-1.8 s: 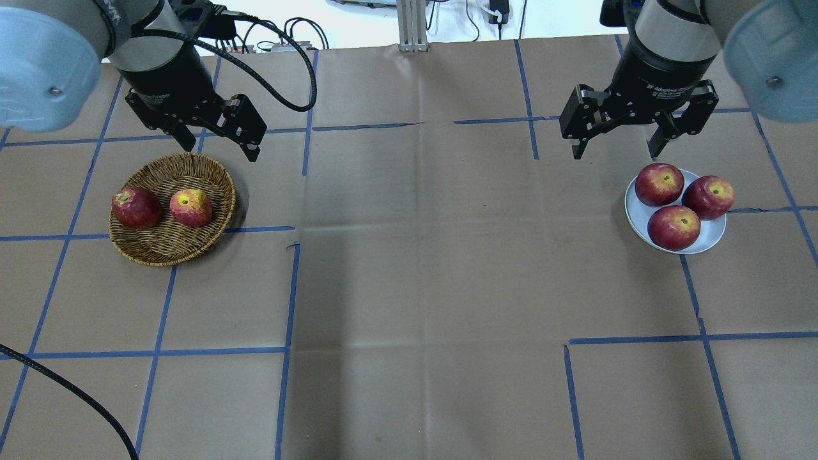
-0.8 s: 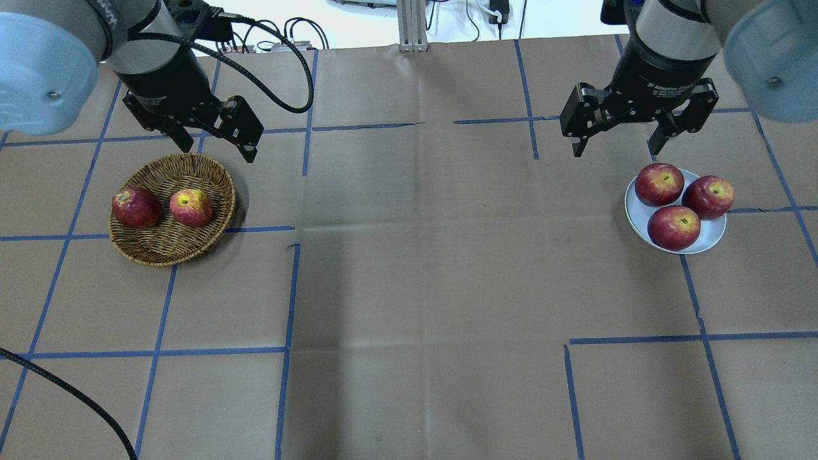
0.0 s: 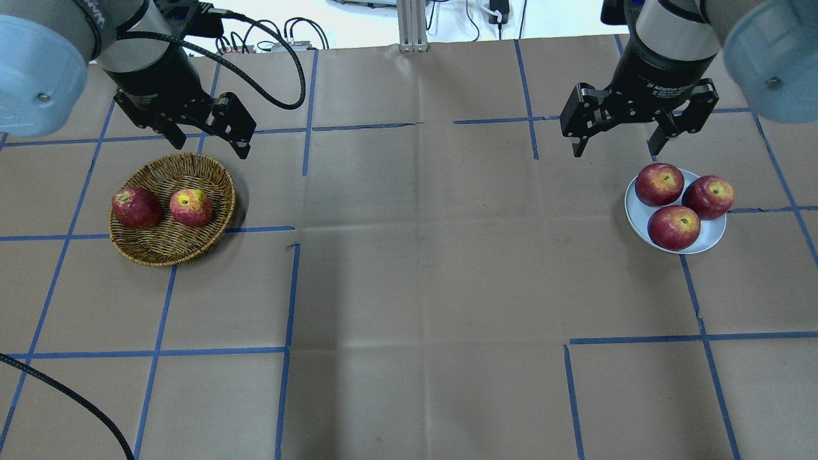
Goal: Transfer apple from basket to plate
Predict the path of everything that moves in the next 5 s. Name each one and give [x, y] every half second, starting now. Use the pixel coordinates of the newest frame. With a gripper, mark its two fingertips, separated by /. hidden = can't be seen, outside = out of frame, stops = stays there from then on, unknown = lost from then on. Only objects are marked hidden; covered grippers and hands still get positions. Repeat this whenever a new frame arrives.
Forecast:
red and yellow apple: [190, 207] [190, 207] [190, 207] [190, 207] [190, 207] [190, 208] [204, 192] [268, 194] [356, 207] [404, 219] [418, 217]
robot's left gripper: [185, 145]/[243, 152] [150, 151]/[203, 158] [143, 170]/[189, 175] [155, 192]/[196, 194] [160, 200]/[200, 199] [171, 206]/[207, 203] [182, 195]/[207, 193] [256, 184]/[283, 182] [344, 204]/[371, 201] [389, 217]/[415, 214] [401, 214]/[429, 211]

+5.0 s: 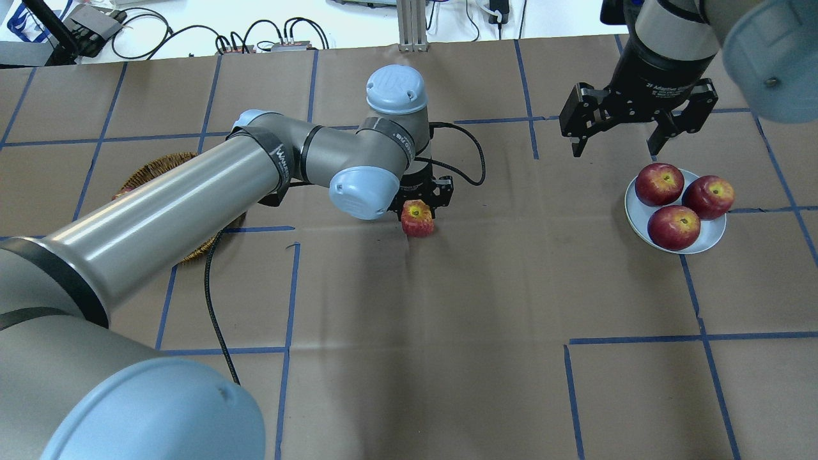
red and yellow apple: [418, 217] [420, 217] [421, 217] [421, 217] [421, 217] [421, 217] [421, 217] [421, 217] [421, 217] [423, 209] [483, 173]
robot's left gripper: [401, 214]/[428, 211] [393, 203]/[438, 199] [353, 165]/[409, 159] [246, 132]/[310, 132] [182, 124]/[245, 124] [167, 118]/[232, 119] [168, 119]/[232, 120] [171, 120]/[235, 121] [174, 121]/[237, 123] stops
robot's right gripper: [578, 151]/[648, 149] [579, 150]/[648, 149] [578, 148]/[648, 147] [563, 143]/[631, 145] [510, 143]/[575, 147] [435, 161]/[490, 165] [408, 183]/[456, 186] [398, 205]/[443, 206] [402, 215]/[444, 216] [410, 210]/[436, 211] [449, 170]/[477, 172]

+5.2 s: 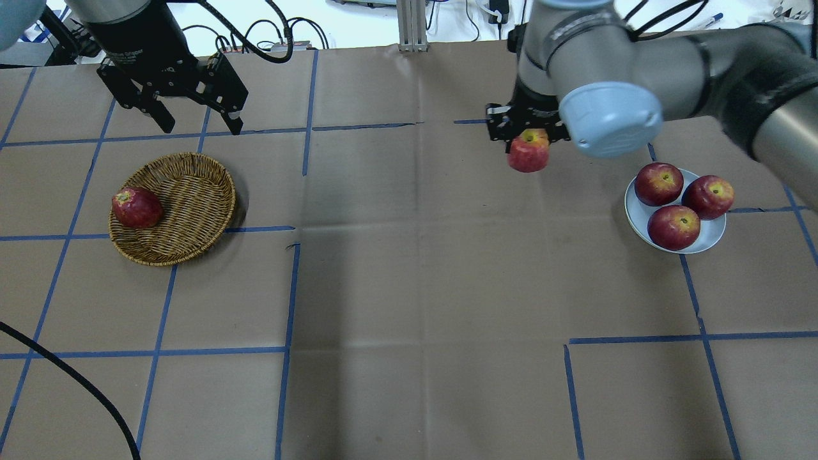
red and yellow apple: [528, 149] [658, 132] [706, 156] [721, 180] [708, 190] [703, 190] [700, 189] stops
robot's left gripper: [175, 129]/[237, 129] [174, 132]/[235, 132] [174, 132]/[236, 132] [173, 133]/[235, 134] [174, 144]/[236, 145] stops
robot's right gripper: [507, 148]/[538, 149] [637, 130]/[670, 127] [701, 153]/[732, 149] [700, 179]/[728, 175] [689, 186]/[715, 182] [683, 183]/[725, 177] [689, 148]/[739, 142] [652, 113]/[711, 114] [577, 127]/[643, 129] stops

